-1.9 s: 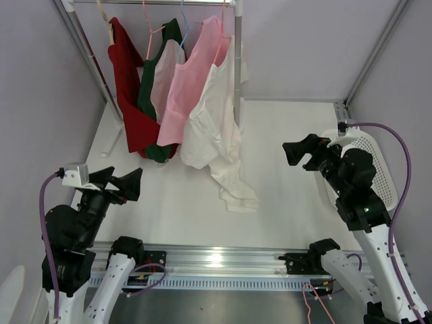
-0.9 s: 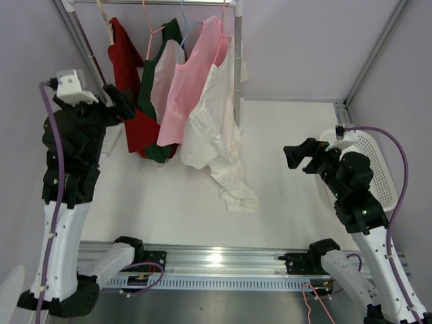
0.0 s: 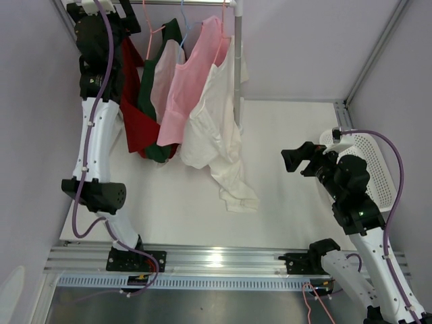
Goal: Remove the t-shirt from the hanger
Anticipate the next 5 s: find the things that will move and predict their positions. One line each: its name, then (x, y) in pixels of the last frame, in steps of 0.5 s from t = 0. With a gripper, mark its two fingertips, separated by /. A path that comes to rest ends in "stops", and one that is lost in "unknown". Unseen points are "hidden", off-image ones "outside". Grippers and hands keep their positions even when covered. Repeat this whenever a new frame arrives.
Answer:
red t-shirt: (135, 95) (135, 95) (130, 93) (130, 91) (127, 91) (121, 93) (126, 122) (125, 158) (134, 170) (133, 165) (134, 165)
beige plastic hanger: (113, 39) (113, 39) (111, 39) (112, 39) (110, 41) (103, 40) (106, 72) (79, 111) (97, 124) (102, 123) (104, 122)
green and white t-shirt: (161, 95) (161, 95) (160, 96) (161, 95) (160, 95) (162, 96) (167, 98) (170, 104) stops
robot's left gripper: (95, 11)/(127, 6) (86, 17)/(113, 11) (98, 10)/(101, 9) (104, 5)/(104, 5) (105, 5)/(105, 5) outside (114, 36)/(114, 36) (62, 82)/(62, 82) (68, 94)/(68, 94) (72, 96)/(72, 96) (78, 96)/(78, 96)
robot's right gripper: (283, 150)/(305, 151) (279, 152)/(301, 153) (278, 153)/(300, 154) (278, 153)/(300, 155) (278, 154)/(300, 155) (277, 154)/(298, 155) (251, 151)/(271, 145) (214, 170)/(231, 153) (187, 184)/(200, 160) (165, 187)/(175, 161) (152, 174)/(153, 173)

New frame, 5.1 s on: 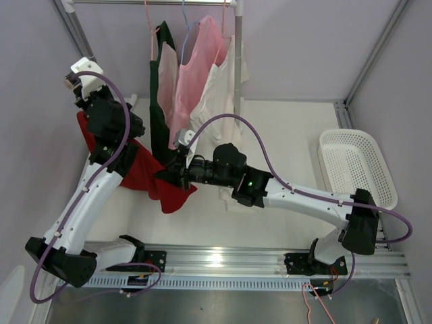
red t-shirt: (135, 165) (143, 157) (149, 162) (162, 170) (165, 170) (162, 183) (198, 183) (248, 158) (309, 113) (361, 100) (358, 135)
beige plastic hanger: (105, 122) (108, 113) (106, 124) (105, 141) (94, 155) (101, 158) (101, 151) (99, 125) (107, 105) (116, 90) (115, 82)
green and white t-shirt: (167, 101) (167, 99) (167, 99) (167, 99) (167, 99) (167, 99) (169, 101) (176, 109) (178, 111) stops
white t-shirt: (219, 126) (219, 126) (219, 126) (219, 126) (219, 126) (219, 126) (220, 125) (226, 120) (235, 112) (243, 108) (242, 108)
robot's left gripper: (79, 95)/(79, 95) (77, 83)/(77, 83) (67, 83)/(67, 83) (73, 90)/(73, 90) (79, 98)/(79, 98) (103, 106)/(103, 106) (104, 102)/(104, 102) (98, 82)/(98, 82) (101, 65)/(101, 65) (110, 57)/(110, 57) (110, 48)/(110, 48)
robot's right gripper: (154, 174)/(154, 174) (185, 180)/(185, 180) (209, 191)/(209, 191) (191, 192)/(191, 192) (203, 170)/(203, 170) (169, 176)/(169, 176) (242, 165)/(242, 165) (281, 85)/(281, 85) (363, 30)/(363, 30) outside (399, 76)/(420, 89)

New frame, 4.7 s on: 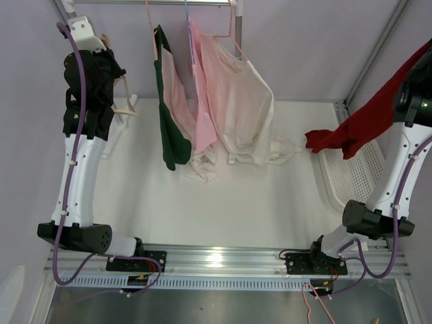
red t-shirt: (373, 112) (346, 156) stops
beige plastic hanger: (116, 86) (115, 78) (113, 67) (120, 62) (127, 58) (117, 44) (115, 39) (116, 40) (118, 42) (118, 46) (116, 49)
green and white t-shirt: (180, 111) (180, 111) (180, 111) (175, 111) stops
robot's left gripper: (111, 52)/(111, 52) (107, 41)/(107, 41) (104, 26)/(104, 26) (124, 24)/(124, 24) (118, 17)/(118, 17) outside outside outside outside (107, 5)/(108, 5) (101, 10)/(109, 9)
robot's right gripper: outside (388, 75)/(416, 93) (347, 59)/(378, 70) (326, 69)/(355, 76) (323, 69)/(352, 75) (316, 70)/(345, 75) (311, 72)/(341, 75) (309, 73)/(338, 75) (307, 75)/(337, 77) (307, 78)/(336, 80) (305, 80)/(334, 81)

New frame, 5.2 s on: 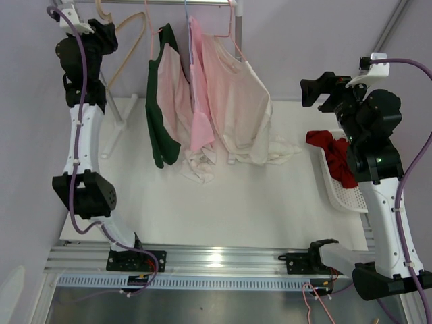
green and white t-shirt: (173, 109) (173, 109) (173, 109) (172, 109) (169, 109) (169, 107) (164, 114) (165, 135) (166, 141) (172, 148) (182, 154)
pink wire hanger: (157, 51) (157, 51) (157, 51) (156, 51) (154, 51) (157, 47) (144, 53) (141, 72) (139, 93) (147, 102) (160, 94)
robot's left gripper: (102, 26)/(113, 24) (114, 30)/(130, 28) (134, 21)/(149, 22) (142, 36)/(154, 37) (152, 39)/(152, 39) (156, 33)/(156, 33) (142, 47)/(142, 47) (144, 69)/(144, 69) (138, 77)/(138, 77) (145, 89)/(145, 89) (155, 78)/(155, 78)
robot's right gripper: (303, 80)/(331, 81) (299, 85)/(326, 85) (300, 85)/(328, 84) (301, 88)/(329, 87) (301, 89)/(330, 89) (300, 91)/(328, 90) (296, 92)/(323, 91) (225, 136)/(245, 121) (191, 183)/(203, 160) (179, 167)/(180, 166) (200, 180)/(200, 180)

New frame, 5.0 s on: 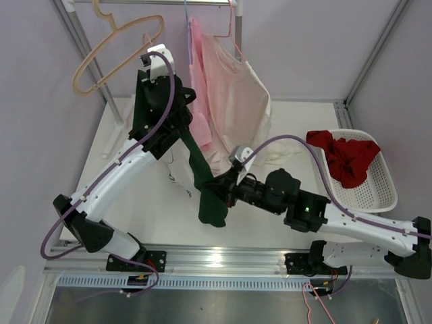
green and white t-shirt: (182, 154) (191, 158) (195, 167) (228, 154) (287, 127) (357, 124) (346, 156) stops
pink wire hanger: (161, 93) (161, 86) (141, 124) (140, 111) (147, 78) (148, 61) (150, 53) (148, 43) (145, 46) (146, 51) (143, 53)
pink t-shirt: (200, 89) (201, 88) (202, 89) (207, 91) (210, 95) (205, 96) stops
robot's left gripper: (155, 77)/(155, 77) (157, 67)/(157, 67) (144, 116)/(144, 116) (144, 92)/(144, 92) (141, 52)/(141, 52) (150, 42)/(150, 42) (153, 34)/(153, 34) (148, 16)/(148, 16) (142, 24)/(143, 24) (143, 44)/(148, 44) (119, 24)/(136, 20)
robot's right gripper: (203, 183)/(203, 183) (213, 191)/(213, 191) (197, 163)/(197, 163) (246, 152)/(246, 152) (340, 29)/(340, 29) outside (368, 104)/(391, 122) (382, 82)/(408, 102) (374, 82)/(401, 101) (370, 84)/(396, 102) (365, 83)/(392, 100)

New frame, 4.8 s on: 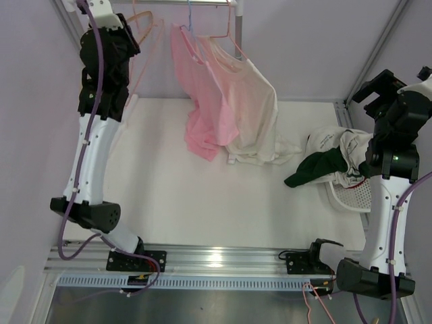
pink t-shirt: (205, 96) (205, 96) (205, 96) (202, 98) (195, 94) (191, 106) (193, 129) (196, 139) (205, 142) (211, 139) (212, 141)
blue wire hanger: (197, 51) (197, 51) (197, 51) (196, 50) (189, 42) (184, 52) (187, 74) (192, 89) (197, 84) (196, 71) (186, 91)
robot's left gripper: (120, 29)/(130, 27) (161, 34)/(179, 30) (188, 52)/(203, 49) (198, 54)/(198, 54) (190, 34)/(190, 34) (172, 39)/(172, 39) (184, 71)/(184, 71) (195, 88)/(195, 88) (194, 78)/(194, 78) (189, 60)/(189, 60) (191, 84)/(191, 84)
robot's right gripper: (366, 84)/(393, 101) (362, 84)/(389, 101) (363, 86)/(389, 102) (362, 86)/(389, 103) (344, 87)/(370, 99) (270, 106)/(295, 103) (215, 167)/(230, 147) (200, 155)/(212, 141) (215, 158)/(215, 158) (236, 183)/(236, 183) (227, 161)/(227, 161)

